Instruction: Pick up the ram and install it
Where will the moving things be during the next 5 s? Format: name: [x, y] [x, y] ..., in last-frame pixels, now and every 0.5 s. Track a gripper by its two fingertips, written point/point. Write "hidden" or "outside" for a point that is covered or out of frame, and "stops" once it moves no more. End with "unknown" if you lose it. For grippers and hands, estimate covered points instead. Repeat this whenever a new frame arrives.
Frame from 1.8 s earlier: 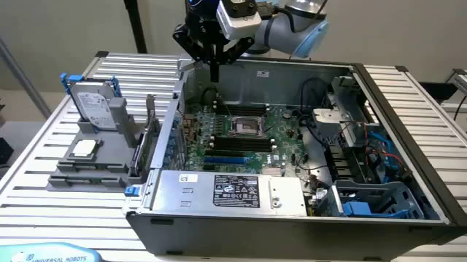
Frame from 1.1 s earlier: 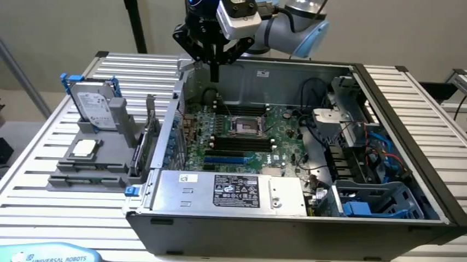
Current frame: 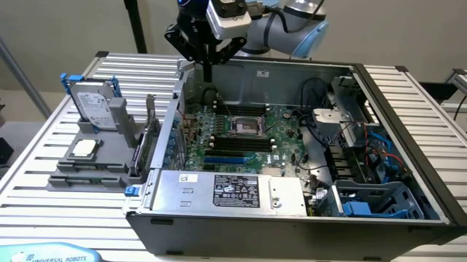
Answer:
gripper: [210, 79]/[210, 79] [197, 79]/[197, 79] [185, 80]/[184, 80] [171, 82]/[171, 82] [158, 83]/[158, 83] [144, 85]/[144, 85] [130, 87]/[130, 87] [116, 89]/[115, 89] [101, 91]/[101, 91] [87, 94]/[87, 94] [74, 97]/[74, 97]

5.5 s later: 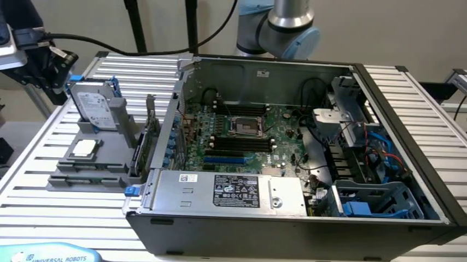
gripper: [62, 101]/[62, 101] [57, 106]/[56, 106] [57, 107]/[57, 107] stops

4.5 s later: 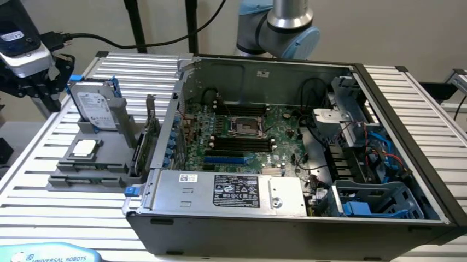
gripper: [56, 108]/[56, 108] [56, 109]/[56, 109] [56, 111]/[56, 111] [57, 112]/[56, 112] [57, 114]/[57, 114] [58, 115]/[57, 115] [58, 117]/[58, 117] [59, 119]/[58, 119] [59, 120]/[59, 120] stops

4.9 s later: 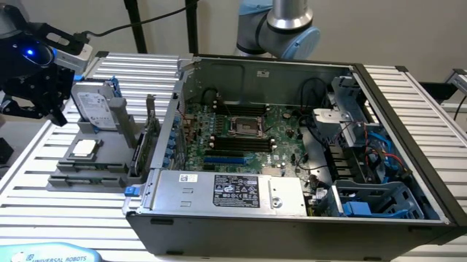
gripper: [60, 123]/[60, 123] [60, 123]/[60, 123] [60, 123]/[60, 123] [60, 123]/[60, 123] [60, 124]/[60, 124] [61, 126]/[61, 126] [64, 129]/[64, 129] [66, 133]/[66, 133] [67, 136]/[67, 136] [69, 138]/[69, 139] [70, 141]/[69, 142]

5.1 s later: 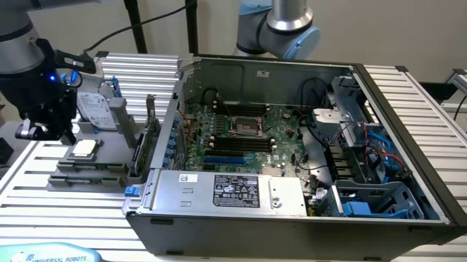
gripper: [69, 142]/[69, 143] [70, 147]/[70, 148] [74, 150]/[73, 151] [79, 151]/[73, 159] [80, 154]/[74, 165] [81, 158]/[75, 169] [83, 161]/[77, 172] [85, 164]/[79, 175] [86, 166]/[81, 178] [88, 169]/[83, 180] [89, 171]/[85, 182]

